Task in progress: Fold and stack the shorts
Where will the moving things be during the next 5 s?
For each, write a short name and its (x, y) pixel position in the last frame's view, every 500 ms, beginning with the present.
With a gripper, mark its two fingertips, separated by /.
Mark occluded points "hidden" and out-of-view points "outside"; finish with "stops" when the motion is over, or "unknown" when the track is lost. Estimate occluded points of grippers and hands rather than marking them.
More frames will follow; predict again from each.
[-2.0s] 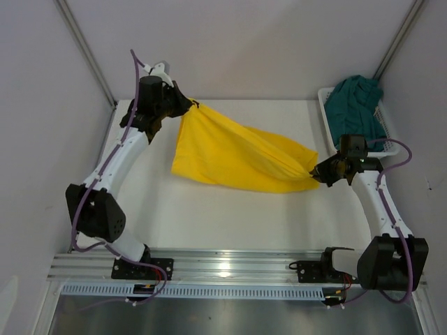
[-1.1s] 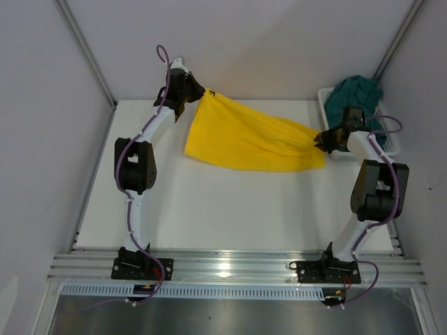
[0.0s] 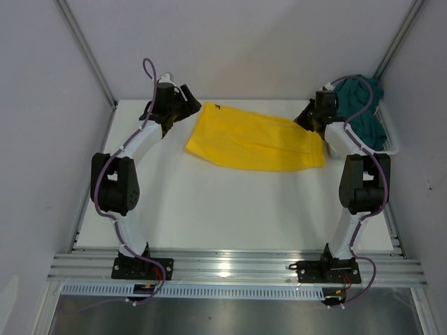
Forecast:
yellow shorts: (252, 139) (252, 139) (238, 159) (231, 172) (231, 172) (231, 173) (232, 174) (238, 174) stops
robot's left gripper: (187, 113)/(200, 106) (193, 131)/(206, 125) (181, 134)/(196, 129) (191, 147)/(206, 145) (195, 157)/(210, 156) (195, 158)/(210, 157) (194, 160)/(209, 159) (193, 160)/(208, 159) (193, 160)/(208, 159) (221, 178)/(237, 182) (246, 189)/(261, 196)
robot's right gripper: (296, 121)/(297, 121) (291, 136)/(291, 136) (270, 170)/(270, 170) (260, 168)/(276, 174) (264, 183)/(280, 184) (260, 192)/(271, 191) (265, 190)/(265, 190) (287, 197)/(287, 197) (284, 191)/(298, 198) (290, 190)/(307, 199) (293, 201)/(308, 212)

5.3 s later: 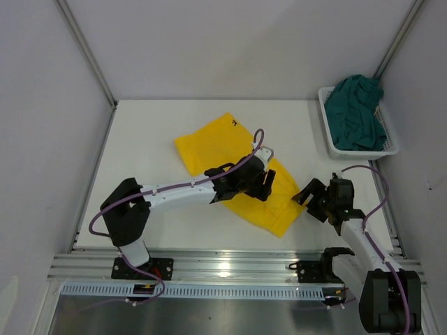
robot's left gripper: (255, 185)/(270, 192) (260, 195)/(275, 203) (256, 198)/(270, 206) (257, 198)/(271, 206) (254, 199)/(268, 207) (253, 198)/(267, 206) (252, 198)/(266, 205) (252, 198)/(267, 204) (251, 197)/(266, 201) stops
robot's right gripper: (293, 198)/(307, 209) (298, 194)/(312, 207) (295, 182)/(306, 193) (293, 193)/(305, 204) (287, 203)/(298, 212) (282, 209)/(292, 216) (282, 208)/(291, 219) (277, 202)/(285, 213) (286, 210)/(287, 211) (286, 192)/(297, 202) (279, 192)/(290, 204)

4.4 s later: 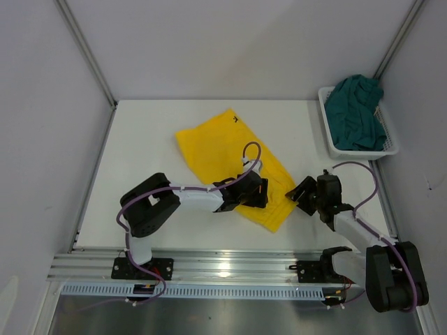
yellow shorts: (237, 168) (236, 168) (236, 168) (236, 169) (240, 169) (243, 167) (246, 166) (250, 162) (250, 161) (248, 162) (248, 168)
robot's left gripper: (252, 198)/(267, 201) (252, 198)/(267, 200) (253, 198)/(268, 200) (253, 198)/(268, 200) (245, 197)/(260, 198) (202, 162)/(217, 160) (179, 166)/(193, 161) (186, 179)/(199, 174) (190, 180)/(204, 174) (197, 172)/(201, 170) (207, 187)/(207, 187)
robot's right gripper: (287, 194)/(296, 202) (279, 191)/(291, 202) (280, 197)/(290, 210) (277, 198)/(282, 206) (285, 193)/(286, 193) (298, 185)/(299, 186) (300, 172)/(301, 172) (304, 164)/(305, 164) (300, 161)/(300, 161) (297, 165)/(298, 165) (303, 164)/(304, 164)

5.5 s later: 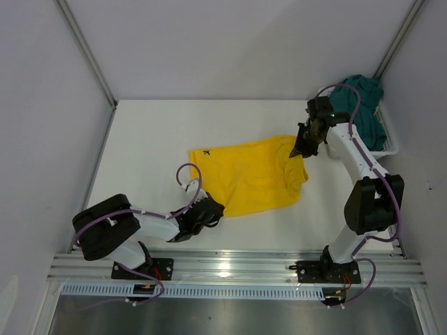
yellow shorts: (249, 176) (238, 176) (226, 175) (218, 176) (214, 179) (207, 180) (196, 181) (216, 179) (244, 175) (256, 174) (253, 171)
robot's left gripper: (222, 205)/(222, 205) (213, 207)/(213, 207) (211, 207)/(211, 207) (212, 207)/(212, 207) (194, 216)/(211, 211) (170, 208)/(189, 199) (156, 202)/(176, 191) (164, 200)/(183, 191) (184, 202)/(192, 199) (210, 204)/(218, 203) (213, 202)/(222, 201)
robot's right gripper: (292, 157)/(293, 157) (276, 152)/(277, 152) (258, 142)/(259, 142) (237, 155)/(238, 155) (236, 156)/(237, 157) (227, 160)/(228, 160) (222, 154)/(222, 154) (259, 157)/(260, 157) (294, 156)/(295, 156) (311, 155)/(312, 156) (291, 144)/(292, 144)

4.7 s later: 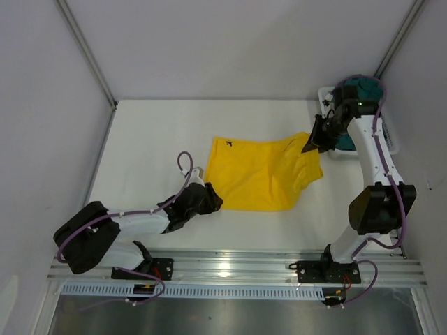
yellow shorts: (260, 173) (250, 170) (242, 172) (239, 172) (235, 172) (231, 172) (230, 170) (230, 170) (230, 170) (229, 167) (225, 151)
robot's left gripper: (214, 202)/(222, 200) (214, 203)/(222, 201) (215, 202)/(223, 201) (215, 202)/(224, 201) (200, 196)/(217, 193) (193, 201)/(211, 198) (188, 194)/(206, 190) (193, 207)/(210, 197) (204, 210)/(218, 197) (217, 198)/(229, 184) (207, 172)/(207, 171)
robot's right gripper: (305, 153)/(306, 153) (281, 144)/(282, 144) (252, 153)/(253, 153) (234, 158)/(235, 158) (228, 161)/(229, 161) (199, 157)/(217, 164) (213, 151)/(228, 159) (242, 149)/(260, 156) (257, 150)/(275, 158) (275, 144)/(292, 152) (282, 151)/(299, 159)

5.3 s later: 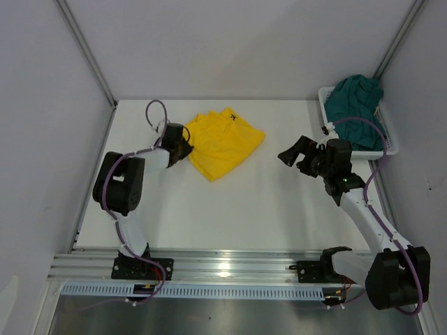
yellow shorts: (222, 142) (204, 134) (189, 129) (182, 126) (182, 126) (182, 126) (182, 126) (180, 126) (166, 123) (159, 119) (156, 117)
robot's left gripper: (190, 149)/(190, 149) (170, 131)/(170, 131) (154, 121)/(154, 121) (141, 140)/(156, 128) (161, 166)/(170, 148) (187, 160)/(193, 140) (201, 156)/(202, 139) (195, 146)/(195, 141) (176, 144)/(176, 144) (163, 135)/(163, 135) (159, 128)/(159, 128)
robot's right gripper: (280, 155)/(297, 163) (275, 158)/(290, 165) (273, 158)/(288, 164) (272, 158)/(287, 164) (270, 159)/(285, 165) (270, 160)/(285, 166) (271, 160)/(286, 166) (270, 161)/(285, 166) (270, 162)/(284, 168) (268, 164)/(282, 170) (266, 164)/(280, 171)

